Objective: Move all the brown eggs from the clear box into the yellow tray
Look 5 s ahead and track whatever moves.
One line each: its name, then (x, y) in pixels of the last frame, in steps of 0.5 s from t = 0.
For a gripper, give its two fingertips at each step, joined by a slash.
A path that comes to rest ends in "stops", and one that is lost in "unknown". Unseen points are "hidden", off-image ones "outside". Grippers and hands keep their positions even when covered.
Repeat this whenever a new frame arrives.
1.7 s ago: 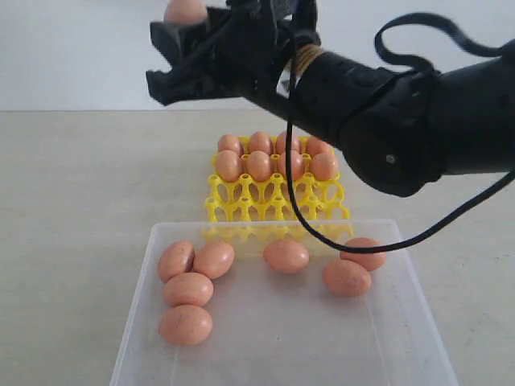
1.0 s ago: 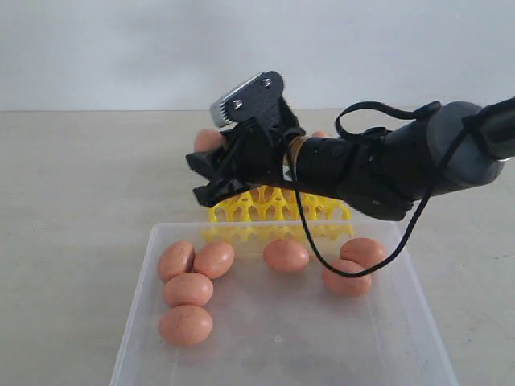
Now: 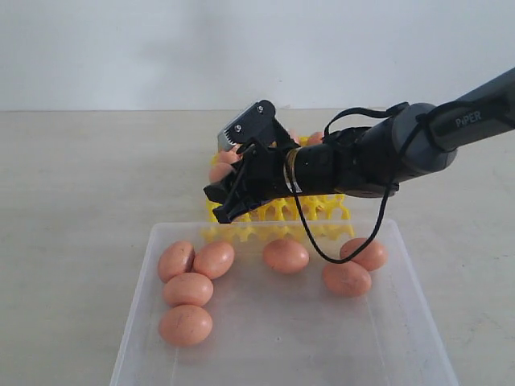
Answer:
brown egg: (222, 177) (223, 178) (224, 179) (225, 182) stops
robot's right gripper: (208, 192)/(227, 175) (210, 194)/(229, 177) (210, 192)/(229, 175) (207, 195)/(232, 172) (204, 155)/(233, 136) (214, 151)/(214, 151) (226, 205)/(227, 205) (225, 206)/(226, 206) (228, 204)/(229, 204) (227, 192)/(227, 192) (232, 190)/(232, 190)

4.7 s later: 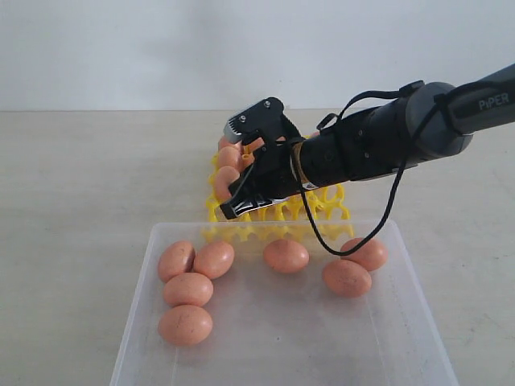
robot's right gripper: (232, 190)/(232, 190) (223, 192)/(224, 192) (226, 196)/(226, 196) (217, 187)/(217, 187) (200, 191)/(200, 191) (359, 81)/(359, 81) outside (499, 41)/(499, 41) (258, 229)/(259, 226) (175, 350)/(177, 308) (175, 344)/(179, 307)

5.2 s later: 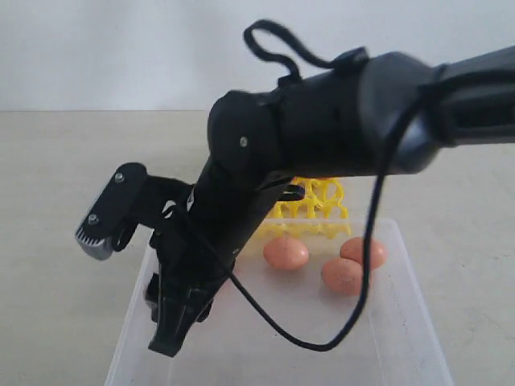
brown egg: hidden hidden (248, 123) (258, 162) (252, 166) (250, 164) (252, 174) (253, 177) (255, 179) (261, 183) (261, 183)
robot's right gripper: (163, 319)/(176, 281) (270, 58)/(305, 53) (228, 156)/(255, 146) (244, 171)/(270, 164) (238, 175)/(263, 167) (237, 174)/(262, 164) (241, 188)/(265, 175) (241, 188)/(265, 174) (239, 189)/(267, 174) (234, 154)/(263, 137) (243, 81)/(247, 78)

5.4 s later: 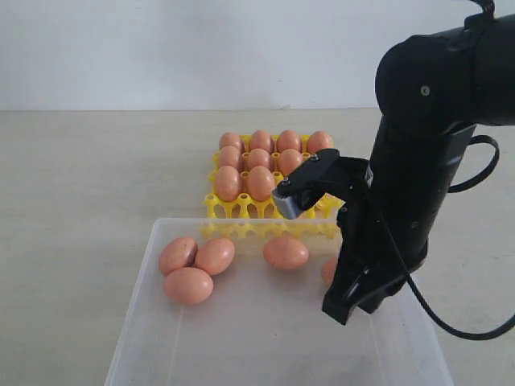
brown egg: (346, 277) hidden (346, 277) (356, 281) (366, 285) (368, 288) (369, 288) (381, 288) (378, 289) (373, 291) (370, 292)
robot's right gripper: (359, 297)/(360, 297) (332, 339)/(332, 339) (332, 222)/(332, 218) (319, 286)/(319, 234) (323, 317)/(323, 273) (318, 303)/(322, 261) (338, 301)/(372, 270) (329, 258)/(371, 238) (345, 289)/(384, 266) (348, 302)/(386, 279) (357, 307)/(388, 290)

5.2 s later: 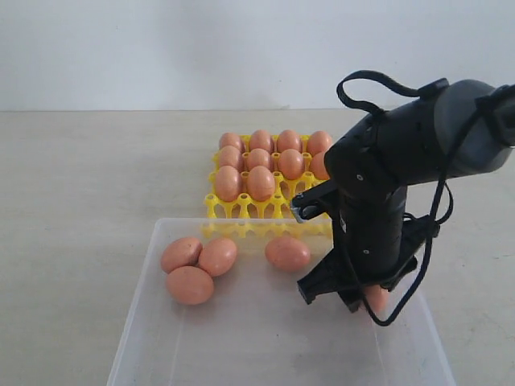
brown egg: (370, 292) hidden (226, 17) (247, 90) (286, 134) (285, 140) (286, 149) (288, 159) (291, 169) (291, 177) (292, 183)
robot's right gripper: (352, 301)/(382, 284) outside (204, 55)/(235, 33) (225, 152)/(253, 134) (286, 150)/(315, 135) (279, 145)/(303, 132) (264, 181)/(282, 164) (272, 183)/(290, 165) (274, 184)/(292, 166) (275, 186)/(298, 165) (312, 163)/(315, 162)

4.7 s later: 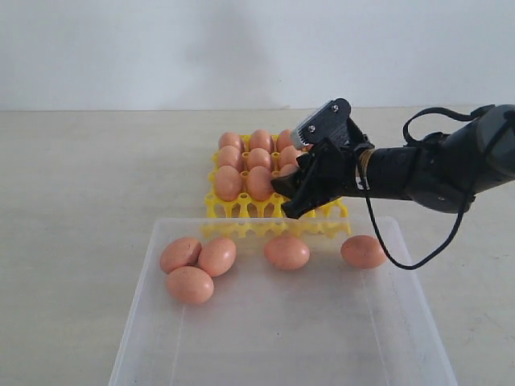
brown egg: (190, 285) (190, 285) (187, 293) (181, 311) (180, 313) (185, 302) (188, 295) stops
brown egg: (181, 256) (181, 256) (182, 260) (182, 267) (180, 265) (180, 265) hidden (180, 265) stops
brown egg: (217, 257) (217, 257) (219, 262) (224, 271) (222, 269) (219, 267) (219, 266) (219, 266) (219, 266) (219, 266) hidden
brown egg: (287, 253) (287, 253) (288, 260) (288, 272) (289, 266) (289, 266) hidden (289, 266) (289, 266) hidden (289, 266)
brown egg: (364, 252) (364, 252) (367, 263) (373, 289) (372, 285) (369, 269) hidden hidden (369, 269) stops
robot's right gripper: (274, 185)/(297, 164) (293, 178)/(293, 178) (286, 206)/(286, 206) (285, 209)/(285, 209) (272, 141)/(272, 141) (271, 268)/(271, 268) (250, 169)/(251, 169) (321, 74)/(321, 74) (422, 237)/(422, 236) (174, 296)/(174, 296) (177, 303)/(192, 257)

